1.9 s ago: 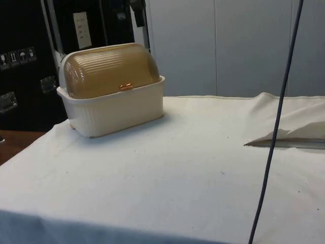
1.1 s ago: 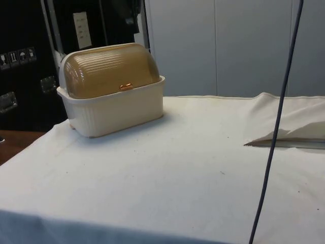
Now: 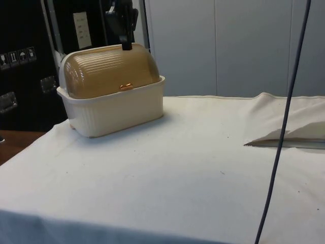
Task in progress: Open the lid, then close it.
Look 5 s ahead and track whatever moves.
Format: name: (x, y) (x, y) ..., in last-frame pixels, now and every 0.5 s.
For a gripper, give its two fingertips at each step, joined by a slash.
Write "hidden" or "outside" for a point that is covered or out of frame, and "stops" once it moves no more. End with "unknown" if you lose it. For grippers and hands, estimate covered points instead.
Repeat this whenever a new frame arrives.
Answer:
black robot gripper: (127, 50)/(126, 49) (130, 63)/(128, 62) (132, 74)/(130, 73) (131, 83)/(129, 82) (130, 89)/(128, 88) (130, 93)/(128, 92) (130, 97)/(129, 96) (128, 99)/(127, 98) (130, 100)/(128, 99) (132, 100)/(130, 99) (132, 98)/(131, 97)

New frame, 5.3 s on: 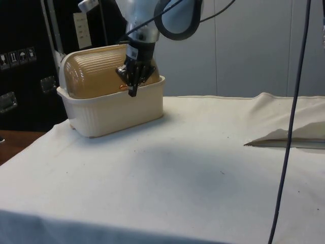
translucent amber lid: (111, 71) (111, 71) (111, 71) (111, 71) (111, 71) (111, 71) (111, 71) (111, 70) (110, 68) (110, 66) (109, 64)
black robot gripper: (133, 97)/(131, 96) (136, 98)/(134, 97) (135, 95)/(133, 94) (132, 94)/(131, 93) (132, 93)/(130, 92) (132, 93)/(130, 92) (131, 91)/(130, 90) (130, 90)/(129, 89) (128, 84)/(126, 83) (125, 76)/(124, 75) (123, 68)/(121, 67)

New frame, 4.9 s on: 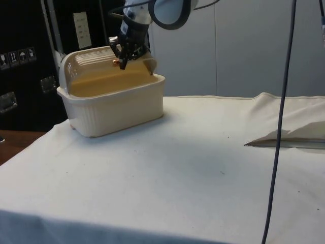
black robot gripper: (123, 69)/(121, 68) (122, 64)/(120, 63) (121, 60)/(119, 59) (119, 56)/(117, 55) (116, 50)/(115, 49) (115, 41)/(113, 40) (112, 29)/(110, 28) (109, 23)/(108, 22) (108, 22)/(106, 21) (109, 24)/(107, 23) (110, 28)/(109, 27)

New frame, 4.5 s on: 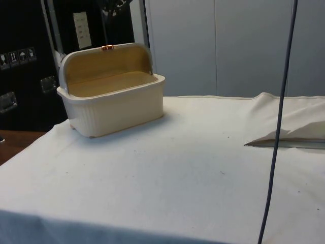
black robot gripper: (109, 24)/(107, 23) (110, 28)/(109, 27) (111, 32)/(110, 31) (113, 36)/(111, 35) (110, 41)/(108, 40) (107, 46)/(106, 45) (106, 49)/(105, 48) (106, 50)/(105, 49) stops

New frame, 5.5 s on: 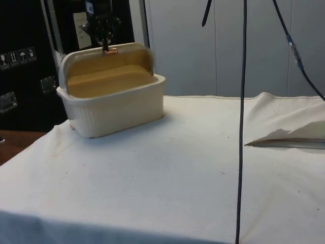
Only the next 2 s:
translucent amber lid: (108, 63) (108, 63) (110, 67) (111, 70) (111, 71)
black robot gripper: (106, 51)/(105, 50) (104, 56)/(103, 55) (109, 64)/(107, 63) (114, 68)/(112, 67) (122, 69)/(121, 68)

